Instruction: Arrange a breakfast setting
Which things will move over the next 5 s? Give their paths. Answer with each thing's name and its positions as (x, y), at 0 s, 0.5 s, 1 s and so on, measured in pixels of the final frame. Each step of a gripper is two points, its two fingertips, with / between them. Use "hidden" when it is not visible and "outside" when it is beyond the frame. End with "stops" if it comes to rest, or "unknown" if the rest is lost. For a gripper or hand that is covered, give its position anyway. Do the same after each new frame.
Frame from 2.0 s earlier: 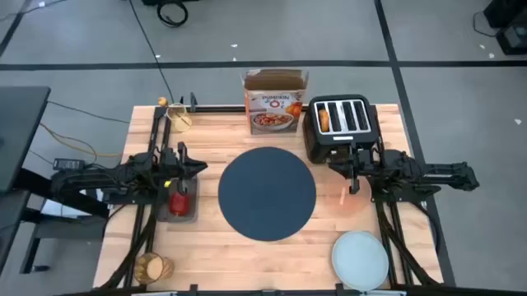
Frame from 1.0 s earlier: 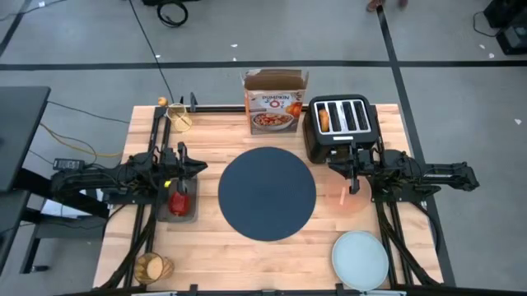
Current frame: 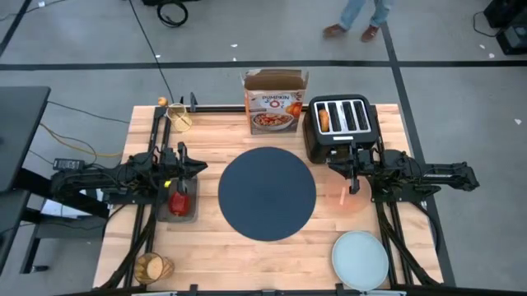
light blue plate: (360, 261) (360, 261) (360, 261) (360, 261) (360, 261) (360, 261) (360, 261) (360, 261) (359, 262) (350, 261) (307, 248)
robot's right gripper: (327, 165)/(327, 162) (327, 165)/(327, 162) (339, 149)/(339, 148) (323, 186)/(323, 185) (336, 224)/(335, 217) (349, 245)/(346, 236) (342, 242)/(336, 234) (342, 248)/(335, 242) (334, 248)/(334, 247) (334, 242)/(333, 242) (294, 206)/(294, 206)

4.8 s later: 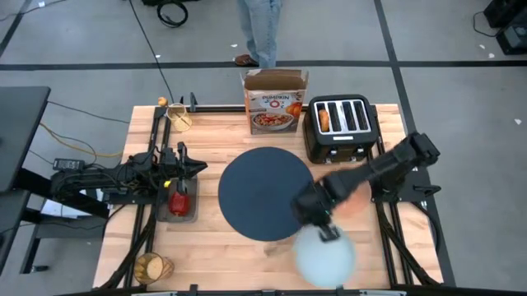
light blue plate: (324, 256) (282, 236) (246, 219) (236, 219) stops
translucent pink bowl: (347, 192) (347, 192) (347, 192) (347, 192) (347, 192) (347, 192) (347, 192) (342, 190) (310, 184) (270, 178) (268, 181)
robot's right gripper: (315, 226)/(314, 226) (269, 194)/(269, 194) (263, 205)/(264, 205) (256, 209)/(256, 209) (253, 210)/(256, 209) (311, 198)/(317, 194) (322, 200)/(332, 197) (325, 205)/(326, 205) (290, 204)/(290, 204) (281, 197)/(281, 197) (281, 198)/(280, 198)

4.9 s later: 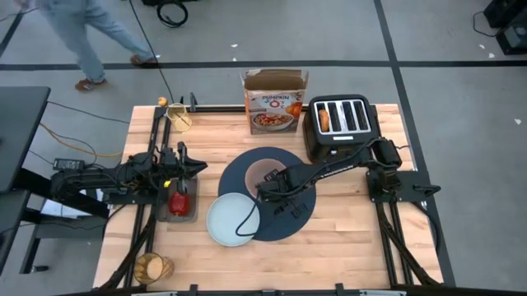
bagel half: (324, 121) (324, 121) (324, 121) hidden (324, 121) (324, 121) (325, 121) hidden hidden hidden (319, 137)
robot's left gripper: (208, 164)/(208, 166) (208, 164)/(208, 166) (208, 164)/(208, 166) (208, 164)/(208, 166) (207, 164)/(208, 166) (207, 164)/(207, 165) (206, 163)/(206, 164) (198, 161)/(197, 162) (192, 169)/(191, 171) (205, 162)/(203, 166) (214, 164)/(208, 173)
robot's right gripper: (281, 199)/(281, 198) (285, 201)/(283, 199) (285, 202)/(280, 195) (308, 132)/(320, 125) (312, 120)/(329, 117) (316, 119)/(330, 116) (318, 122)/(330, 119) (316, 121)/(326, 119) (317, 119)/(324, 117) (325, 110)/(329, 109) (330, 122)/(332, 119)

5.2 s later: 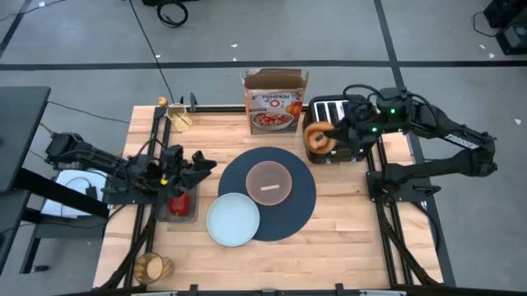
bagel half: (319, 137) (284, 158) (259, 168) (251, 169) (251, 170) (251, 170) (251, 172) (252, 188) (239, 218) (233, 223) (233, 221)
robot's left gripper: (219, 164)/(213, 173) (246, 170)/(241, 180) (250, 173)/(244, 183) (249, 176)/(245, 182) (249, 179)/(246, 185) (249, 177)/(246, 184) (248, 181)/(247, 183) (245, 197)/(244, 200) (230, 223)/(230, 226) (225, 223)/(224, 226) (221, 217)/(221, 219)
robot's right gripper: (322, 133)/(322, 131) (285, 151)/(285, 149) (264, 164)/(264, 161) (254, 165)/(254, 162) (256, 165)/(256, 162) (256, 166)/(256, 163) (257, 168)/(256, 164) (292, 154)/(287, 142) (293, 154)/(291, 144) (285, 160)/(284, 150) (287, 170)/(286, 159)

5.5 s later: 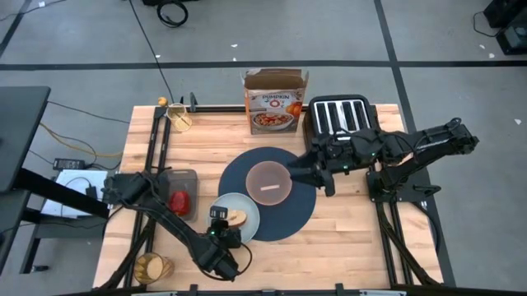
robot's left gripper: (225, 221)/(225, 223) (226, 218)/(226, 221) (224, 220)/(224, 228) (223, 222)/(223, 231) (205, 201)/(206, 211) (195, 183)/(205, 197) (175, 194)/(190, 200) (172, 207)/(189, 211) (170, 206)/(186, 206) (167, 204)/(185, 203) (172, 203)/(189, 203)
robot's right gripper: (289, 177)/(287, 165) (290, 181)/(288, 169) (293, 188)/(290, 175) (293, 188)/(290, 175) (291, 184)/(289, 172) (291, 181)/(289, 169) (290, 181)/(290, 169) (289, 175)/(290, 163) stops

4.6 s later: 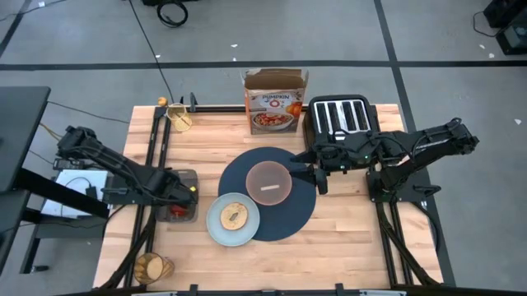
robot's left gripper: (168, 204)/(185, 203) (174, 199)/(192, 199) (175, 190)/(190, 189) (170, 199)/(191, 196) (170, 206)/(189, 204) (164, 205)/(184, 203) (169, 205)/(189, 203) (170, 204)/(189, 204) (166, 205)/(188, 205) stops
robot's right gripper: (288, 172)/(290, 160) (288, 172)/(290, 159) (287, 170)/(289, 158) (292, 184)/(291, 170) (300, 195)/(298, 181) (300, 196)/(298, 182) (299, 193)/(297, 180) (296, 186)/(296, 173) (296, 185)/(296, 172) (296, 185)/(296, 173) (299, 173)/(299, 158)

